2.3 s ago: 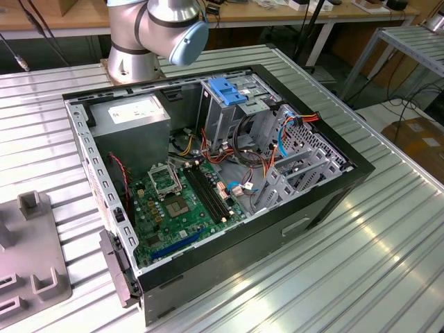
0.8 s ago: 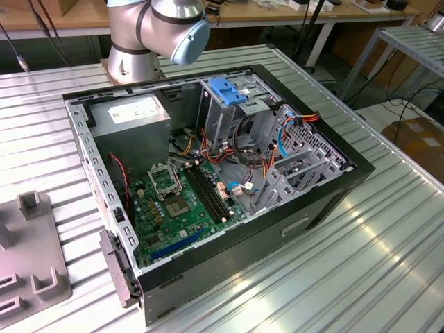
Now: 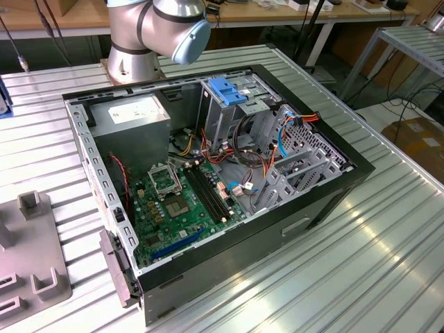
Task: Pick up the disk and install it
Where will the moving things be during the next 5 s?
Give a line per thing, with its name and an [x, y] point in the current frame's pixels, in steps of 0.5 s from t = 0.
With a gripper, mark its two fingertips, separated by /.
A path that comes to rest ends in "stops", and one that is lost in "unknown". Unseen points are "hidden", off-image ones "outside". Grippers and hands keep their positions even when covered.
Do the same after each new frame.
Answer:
hard disk in blue caddy: [3, 99] [6, 89] [9, 78] [12, 68] [16, 60] [23, 55] [32, 52] [40, 51] [51, 50] [65, 50] [81, 50]
gripper: outside outside outside outside outside outside outside outside [10, 20]/[13, 33] [27, 19]/[30, 32] [38, 21]/[42, 34]

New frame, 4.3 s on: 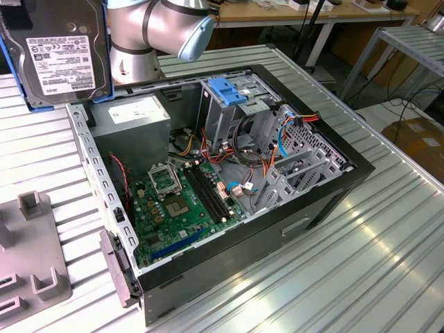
hard disk in blue caddy: [58, 50] [74, 50] [90, 50] [106, 50] [122, 50] [141, 50] [159, 49] [174, 48] [174, 48] [175, 49] [178, 52]
gripper: [21, 20]/[24, 32] [35, 20]/[39, 32] [43, 26]/[48, 39] [59, 28]/[64, 41] [92, 28]/[99, 40] [117, 27]/[124, 39] [136, 27]/[143, 38] [149, 26]/[157, 37] [150, 26]/[157, 37] [150, 27]/[158, 37] [152, 29]/[160, 40]

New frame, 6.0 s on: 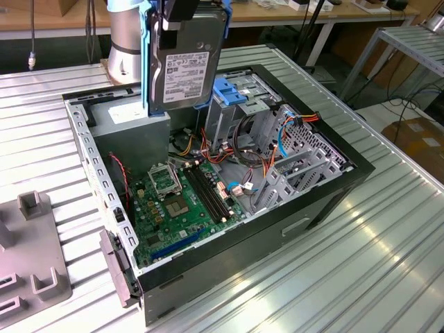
hard disk in blue caddy: [184, 58] [190, 66] [195, 74] [201, 82] [207, 90] [216, 91] [229, 89] [237, 88] [243, 90] [249, 91] [253, 92]
gripper: [158, 37]/[167, 48] [163, 42]/[172, 54] [171, 53]/[181, 66] [181, 68]/[191, 82] [184, 72]/[195, 86] [186, 72]/[196, 85] [205, 69]/[215, 82] [221, 66]/[232, 79] [225, 65]/[236, 78] [226, 67]/[237, 79] [234, 75]/[246, 88]

